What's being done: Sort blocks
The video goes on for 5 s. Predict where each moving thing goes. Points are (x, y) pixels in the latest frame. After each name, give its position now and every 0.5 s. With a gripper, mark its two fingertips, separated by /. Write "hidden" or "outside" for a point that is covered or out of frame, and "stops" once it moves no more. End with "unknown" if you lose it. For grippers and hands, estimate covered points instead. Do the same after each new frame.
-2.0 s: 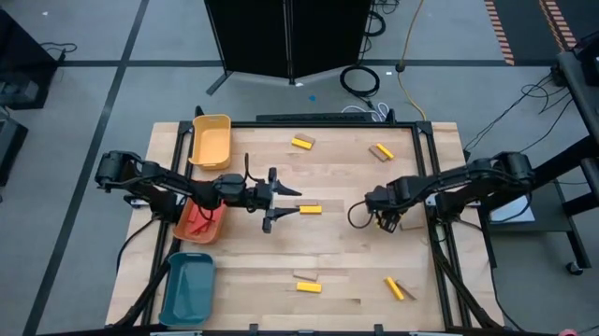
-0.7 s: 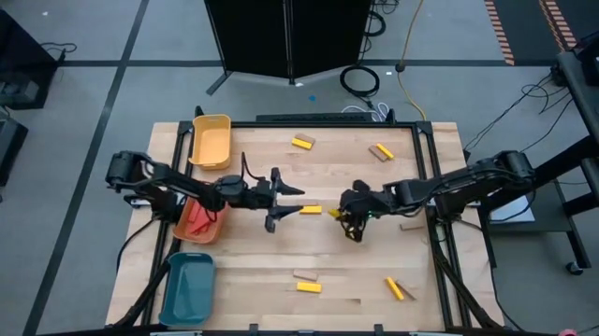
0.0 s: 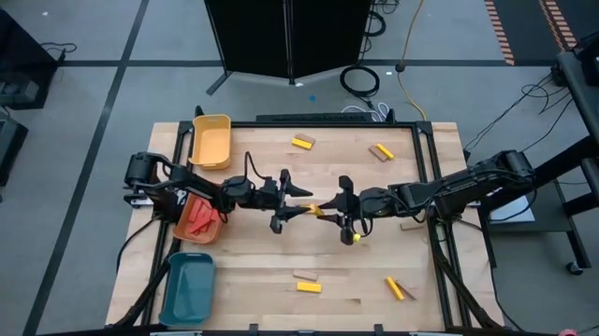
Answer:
yellow block: (315, 210) (313, 200) (311, 198) (311, 197) (311, 196) (307, 190) (255, 147) hidden hidden (213, 146) hidden
robot's left gripper: (312, 197)/(310, 211) (313, 199)/(310, 213) (312, 189)/(313, 202) (312, 189)/(313, 203) (313, 194)/(313, 199) (310, 189)/(310, 194) (257, 144)/(261, 148) (209, 132)/(214, 135) (208, 138)/(213, 140) (206, 136)/(215, 141) (234, 128)/(241, 134)
robot's right gripper: (317, 215)/(317, 209) (313, 204)/(313, 198) (311, 203)/(312, 198) (311, 203)/(312, 197) (311, 204)/(312, 196) (327, 206)/(329, 196) (338, 215)/(340, 205) stops

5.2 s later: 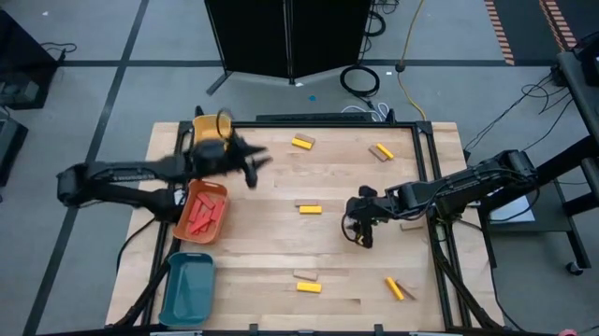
yellow block: (394, 288) (394, 288) (394, 288) (394, 288) (395, 288) (390, 282) (347, 254) (303, 227) (304, 219) (304, 211) (304, 205)
robot's left gripper: (265, 148)/(270, 156) (285, 179)/(286, 191) (286, 181)/(287, 192) (286, 183)/(287, 194) (286, 183)/(287, 194) (286, 183)/(287, 194) (287, 197)/(285, 210) (300, 200)/(297, 211) (302, 209)/(298, 220) (303, 208)/(299, 218) (304, 203)/(301, 213)
robot's right gripper: (347, 228)/(349, 219) (374, 267)/(380, 262) (384, 276)/(391, 270) (389, 286)/(395, 280) (387, 284)/(393, 278) (388, 285)/(390, 284) (332, 276)/(332, 273) (299, 228)/(299, 225) (300, 222)/(301, 219) (301, 207)/(302, 203) (300, 205)/(301, 202)

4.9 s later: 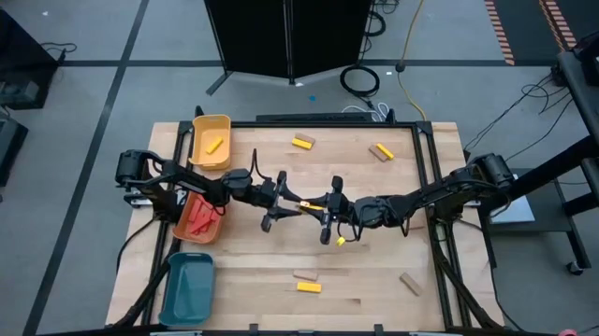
yellow block: (304, 205) (305, 204) (297, 189) (289, 175) hidden hidden hidden (210, 158) stops
robot's left gripper: (304, 203)/(301, 214) (304, 204)/(303, 210) (304, 204)/(303, 206) (280, 168)/(281, 170) (219, 143)/(220, 144) (216, 144)/(220, 146) (216, 142)/(223, 145) (258, 154)/(263, 160) (289, 189)/(290, 198) stops
robot's right gripper: (300, 205)/(301, 202) (300, 206)/(301, 201) (299, 210)/(303, 198) (311, 207)/(314, 195) (313, 207)/(316, 195) (313, 207)/(316, 195) (313, 207)/(317, 195) (323, 195)/(329, 185) (376, 163)/(384, 157) (383, 156)/(391, 150) (385, 156)/(392, 150)

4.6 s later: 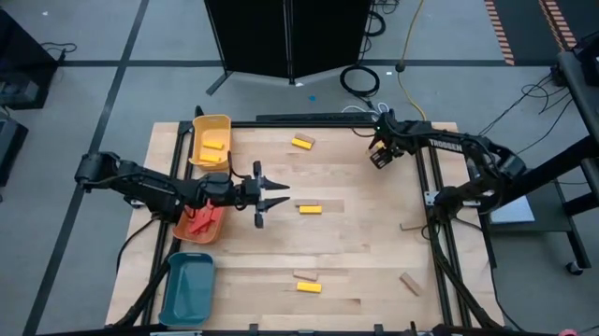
yellow block: (385, 151) (384, 149) (383, 148) (360, 158) (338, 172) (326, 184) (315, 196) (309, 200) (307, 199) (294, 191) (265, 173)
robot's left gripper: (289, 188)/(290, 198) (289, 189)/(290, 198) (289, 189)/(290, 198) (293, 192)/(293, 202) (300, 177)/(301, 184) (304, 182)/(305, 197) (312, 190)/(312, 209) (311, 192)/(312, 211) (311, 200)/(311, 202) (312, 198)/(312, 201) (292, 178)/(293, 180)
robot's right gripper: (385, 155)/(393, 149) (385, 156)/(392, 151) (385, 154)/(385, 154) (365, 157)/(365, 156) (332, 189)/(333, 188) (330, 200)/(330, 199) (318, 203)/(318, 202) (311, 206)/(311, 205) (311, 206)/(311, 204) (323, 204)/(324, 189) (329, 211)/(331, 195)

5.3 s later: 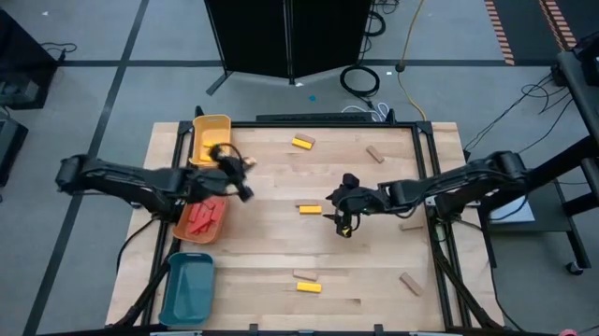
yellow block: (248, 162) hidden hidden (219, 149) hidden (220, 149) stops
robot's left gripper: (255, 160)/(256, 162) (216, 138)/(219, 140) (210, 146)/(212, 147) (208, 138)/(217, 142) (238, 142)/(246, 148) (280, 191)/(282, 203) (279, 215)/(278, 229) (278, 223)/(277, 237) stops
robot's right gripper: (323, 215)/(326, 200) (320, 214)/(323, 199) (320, 214)/(323, 198) (320, 210)/(323, 195) (320, 210)/(322, 195) (319, 221)/(320, 205) (331, 279)/(331, 263) (318, 296)/(318, 279) (318, 299)/(320, 281) (316, 298)/(318, 281) (315, 292)/(316, 284)

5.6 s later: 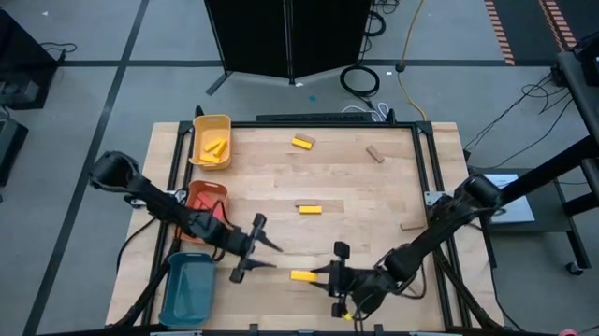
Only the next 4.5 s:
yellow block: (304, 276) (295, 273) (287, 258) (285, 250) (285, 250) (285, 236) (261, 181) hidden hidden (212, 150)
robot's left gripper: (283, 251)/(278, 265) (284, 253)/(279, 267) (290, 254)/(285, 269) (290, 245)/(287, 260) (289, 247)/(286, 258) (289, 244)/(288, 253) (269, 177)/(273, 183) (215, 128)/(221, 131) (212, 139)/(218, 141) (210, 138)/(220, 142)
robot's right gripper: (310, 281)/(311, 274) (301, 280)/(301, 272) (292, 261)/(293, 254) (291, 253)/(293, 246) (291, 254)/(292, 247) (294, 259)/(298, 238) (326, 243)/(331, 225) (328, 231)/(332, 214) stops

